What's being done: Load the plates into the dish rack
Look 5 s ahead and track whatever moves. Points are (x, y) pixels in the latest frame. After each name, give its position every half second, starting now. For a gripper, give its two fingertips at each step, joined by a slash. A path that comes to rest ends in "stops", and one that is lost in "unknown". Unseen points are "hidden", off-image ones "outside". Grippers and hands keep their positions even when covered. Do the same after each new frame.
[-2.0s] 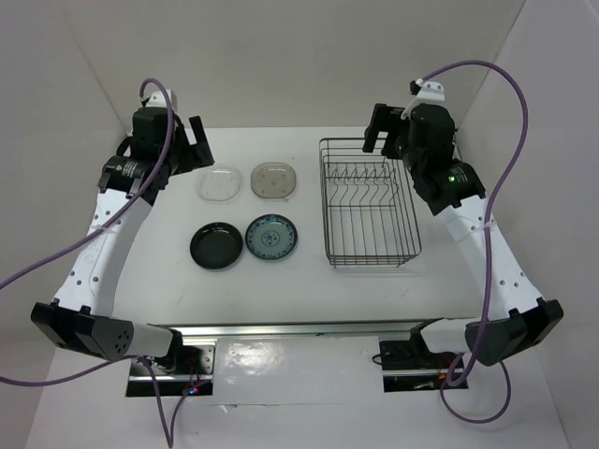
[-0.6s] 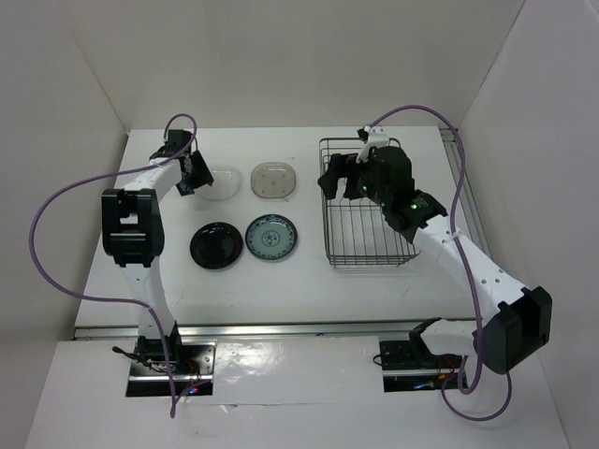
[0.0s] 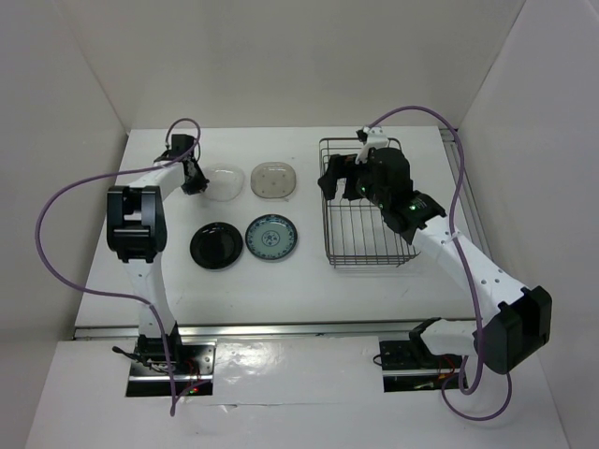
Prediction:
clear glass plate: (223, 182) (213, 167) (239, 140) (264, 159) (274, 164) (332, 154) (344, 166) hidden hidden hidden hidden
robot's left gripper: (200, 192)/(202, 191) (190, 169)/(190, 169) (214, 139)/(214, 139) (245, 156)/(245, 156) (248, 157)/(248, 157) (206, 164)/(233, 155) (196, 169)/(225, 160) (196, 169)/(225, 160) (198, 169)/(226, 160) (197, 179)/(225, 169) (198, 200)/(227, 191)
robot's right gripper: (319, 180)/(349, 176) (314, 181)/(343, 175) (283, 168)/(304, 156) (292, 155)/(305, 150) (294, 156)/(294, 156) (355, 148)/(355, 148) (371, 160)/(371, 160) (372, 161)/(372, 161) (360, 166)/(366, 166) (349, 165)/(379, 163) (354, 150)/(386, 151)

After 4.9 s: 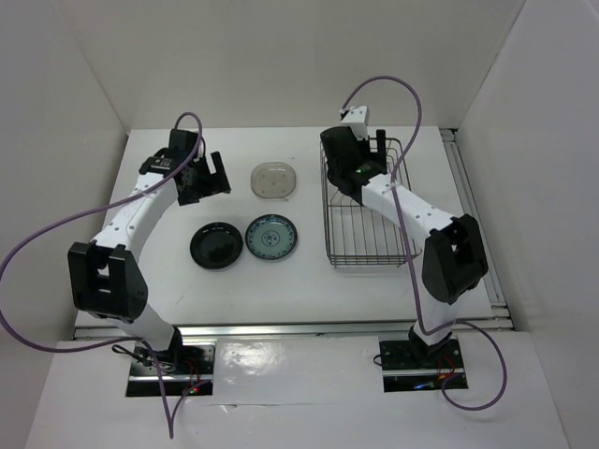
black round plate: (216, 245) (216, 245) (216, 245) (216, 245) (214, 247) (208, 242) (205, 238) stops
robot's left gripper: (199, 199)/(228, 190) (190, 216)/(219, 205) (187, 273)/(210, 252) (185, 278)/(204, 258) (183, 273)/(200, 255) (181, 261)/(187, 254) (182, 255)/(184, 253) (184, 252)/(184, 252) (184, 252)/(184, 252) (185, 247)/(189, 242) (183, 255)/(195, 240)
robot's right gripper: (353, 153)/(385, 153) (345, 150)/(381, 152) (322, 168)/(358, 165) (316, 171)/(351, 167) (316, 172)/(351, 168) (317, 168)/(353, 164) (317, 167)/(354, 163) (316, 167)/(353, 163) (313, 170)/(348, 165) stops

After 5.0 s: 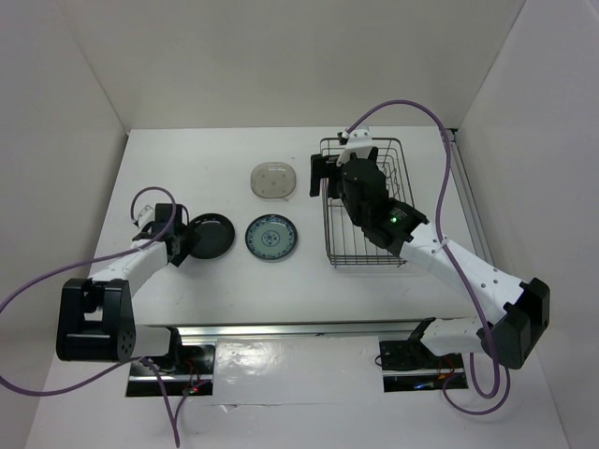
black round plate: (209, 236) (210, 234) (212, 231) (209, 227) (216, 219) (241, 205) (253, 204) (316, 157) (380, 139) (369, 161) (356, 167)
robot's left gripper: (183, 255)/(195, 241) (188, 251)/(196, 241) (191, 247)/(194, 243) (190, 241)/(192, 238) (190, 225)/(192, 224) (216, 208)/(217, 207) (227, 207)/(228, 207) (221, 215)/(243, 205) (218, 229)/(244, 217) stops
robot's right gripper: (313, 171)/(348, 165) (313, 171)/(348, 165) (313, 171)/(348, 165) (312, 171)/(348, 165) (300, 173)/(331, 162) (274, 199)/(293, 186) (273, 197)/(273, 197) (354, 134)/(354, 134) (395, 145)/(395, 145) (386, 160)/(386, 160) (374, 163)/(374, 163)

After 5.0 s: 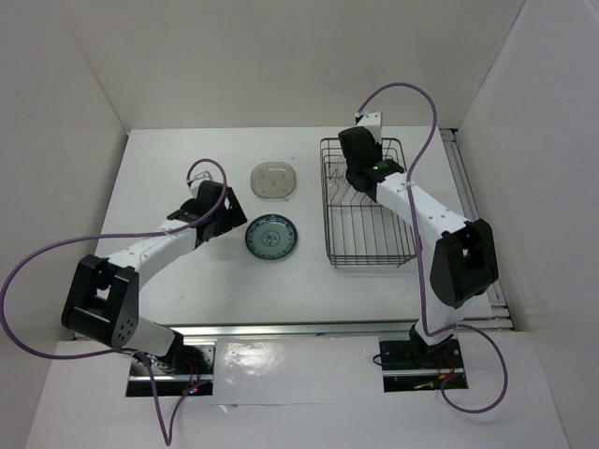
black round plate: (357, 167) (355, 168) (351, 180) (351, 181) (351, 181) (351, 181) (351, 181) (351, 181) (351, 181) hidden hidden
blue patterned plate: (271, 237) (271, 237) (271, 237) (271, 237) (271, 237) (271, 237) (271, 237) (279, 225) (265, 224) (270, 228) (275, 232)
robot's left gripper: (215, 230)/(241, 218) (215, 229)/(242, 218) (215, 229)/(241, 218) (221, 229)/(247, 219) (232, 237)/(253, 230) (240, 238)/(259, 233) (244, 237)/(253, 234) (255, 225)/(255, 225) (233, 228)/(233, 228) (246, 227)/(246, 227) (247, 227)/(247, 227)
robot's right gripper: (374, 163)/(374, 163) (375, 164)/(375, 164) (362, 168)/(381, 168) (366, 156)/(398, 159) (371, 142)/(408, 148) (367, 148)/(404, 153) (373, 144)/(411, 151) (364, 148)/(402, 153) (340, 153)/(374, 150) (291, 201)/(312, 182) (285, 212)/(285, 212)

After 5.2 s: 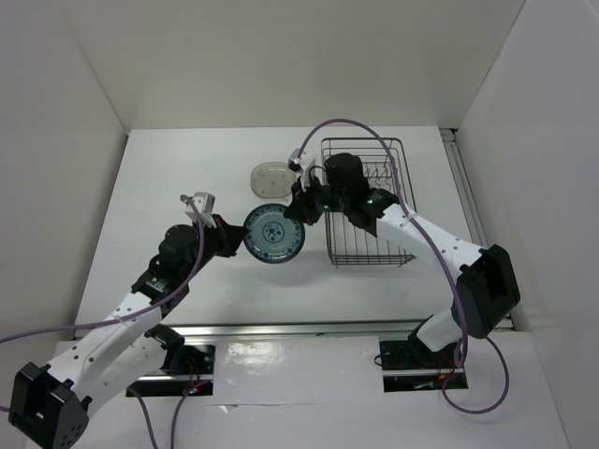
blue patterned plate: (274, 233) (335, 168) (367, 155) (380, 163) (370, 172) (363, 180) (362, 181) (362, 181) (362, 181) (362, 181) hidden
smoky grey glass plate: (273, 181) (273, 181) (273, 181) (273, 181) (273, 181) (273, 181) (273, 181) (273, 181) (274, 180) (276, 178) (255, 183)
robot's left gripper: (247, 228)/(247, 228) (226, 222)/(252, 218) (228, 226)/(255, 221) (229, 227)/(256, 222) (230, 229)/(257, 224) (229, 230)/(257, 225) (250, 201)/(275, 193) (247, 192)/(270, 182) (246, 194)/(267, 186) (254, 184)/(256, 183) (230, 190)/(231, 189)
robot's right gripper: (284, 213)/(284, 213) (331, 172)/(331, 172) (423, 142)/(423, 142) (401, 155)/(401, 155) (391, 164)/(391, 164) (376, 164)/(402, 166) (383, 150)/(416, 159) (357, 170)/(392, 174) (356, 171)/(390, 174) (354, 168)/(390, 172) (307, 187)/(336, 176)

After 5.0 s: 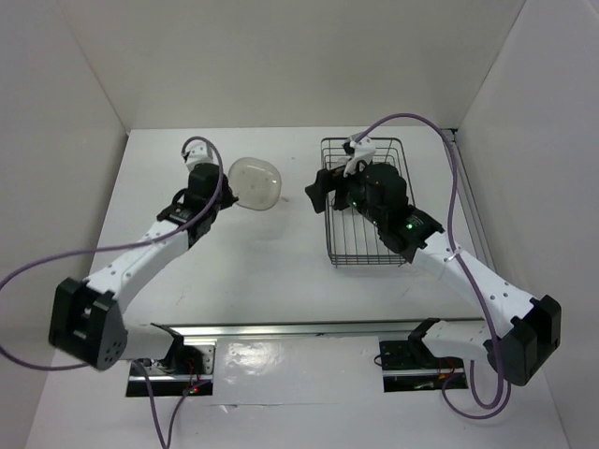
smoky grey glass plate: (255, 183) (279, 196) (287, 197) (362, 131) (393, 148) (393, 169) (386, 175) (384, 179) stops
robot's left gripper: (230, 190)/(231, 189) (254, 200)/(255, 200) (259, 198)/(259, 198) (248, 204)/(274, 201) (249, 207)/(275, 204) (252, 209)/(278, 207) (253, 209)/(279, 208) (253, 209)/(279, 208) (245, 196)/(274, 190) (200, 200)/(236, 196) (187, 212)/(224, 210)
robot's right gripper: (307, 187)/(336, 176) (302, 187)/(326, 174) (308, 187)/(308, 187) (387, 134)/(387, 134) (420, 146)/(420, 146) (418, 164)/(418, 164) (409, 169)/(410, 169) (394, 165)/(424, 167) (397, 137)/(432, 147) (395, 177)/(430, 185) (398, 180)/(435, 188)

